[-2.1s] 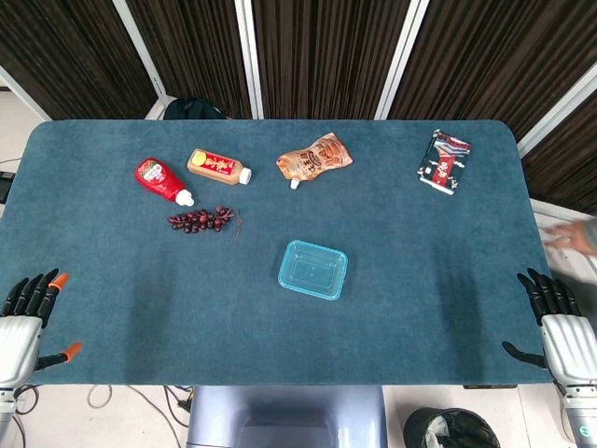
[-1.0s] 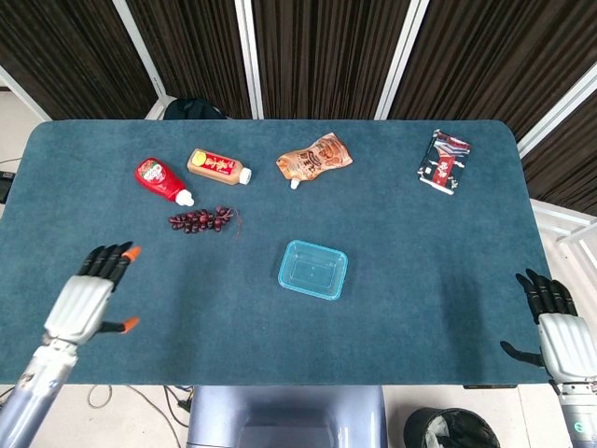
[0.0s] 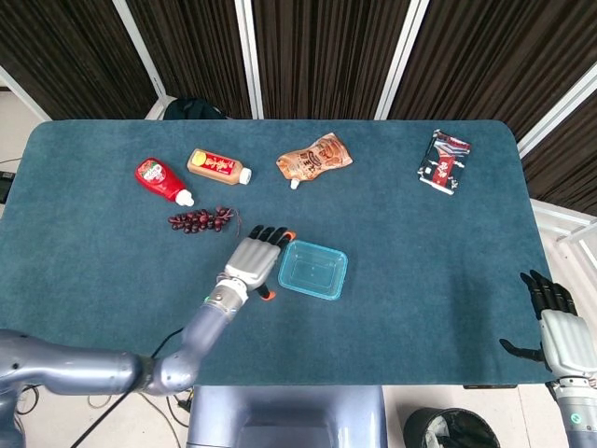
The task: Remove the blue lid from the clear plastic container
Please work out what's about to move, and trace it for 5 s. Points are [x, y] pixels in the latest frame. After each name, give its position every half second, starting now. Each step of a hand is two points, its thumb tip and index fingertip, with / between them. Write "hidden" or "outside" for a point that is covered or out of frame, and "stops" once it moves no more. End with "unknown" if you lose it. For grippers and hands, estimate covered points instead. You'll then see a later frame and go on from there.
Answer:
blue plastic lid: [312, 270] [312, 270] [313, 270] [317, 273] [321, 284] [326, 290] stops
clear plastic container: [312, 271] [312, 271] [313, 271] [317, 274] [321, 285] [326, 291] stops
left robot hand: [274, 295]/[295, 234] [298, 299]/[319, 241] [306, 298]/[326, 240] [307, 299]/[331, 242] [305, 308]/[337, 255] [308, 314]/[343, 261] stops
right robot hand: [500, 340]/[521, 273] [501, 339]/[522, 273] [500, 341]/[521, 275] [495, 341]/[515, 275] [462, 337]/[475, 270] [396, 337]/[404, 271] [355, 337]/[363, 271] [343, 330]/[354, 266] stops

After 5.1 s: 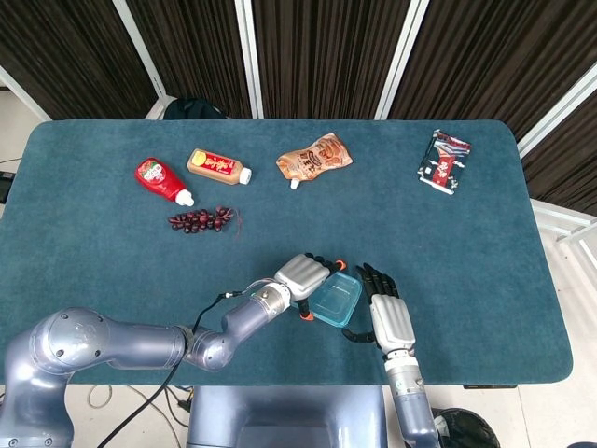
right robot hand: [342, 329]/[356, 266] [341, 331]/[356, 267] [341, 331]/[358, 267] [341, 328]/[362, 265] [341, 325]/[364, 261] [340, 324]/[363, 259] [337, 322]/[360, 257] [340, 319]/[359, 251] [346, 317]/[362, 246] [351, 310]/[353, 278] [354, 304]/[353, 291]

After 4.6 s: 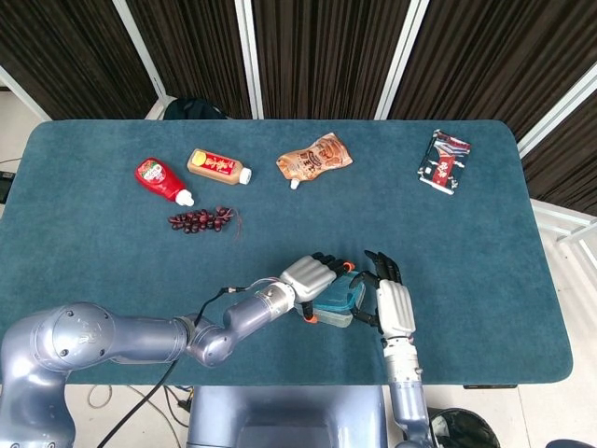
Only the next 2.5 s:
blue plastic lid: [333, 288] [338, 286] [345, 280] [369, 265] [391, 248] [392, 241]
clear plastic container: [329, 300] [334, 304] [330, 321] stops
left robot hand: [315, 320]/[354, 265] [309, 319]/[347, 267] [299, 301]/[335, 244] [292, 286]/[325, 225] [274, 278]/[306, 213] [247, 286]/[276, 219]
right robot hand: [352, 309]/[351, 287] [354, 302]/[354, 292] [359, 282]/[361, 273] [372, 260]/[374, 253] [400, 237]/[413, 206] [429, 249]/[456, 194]

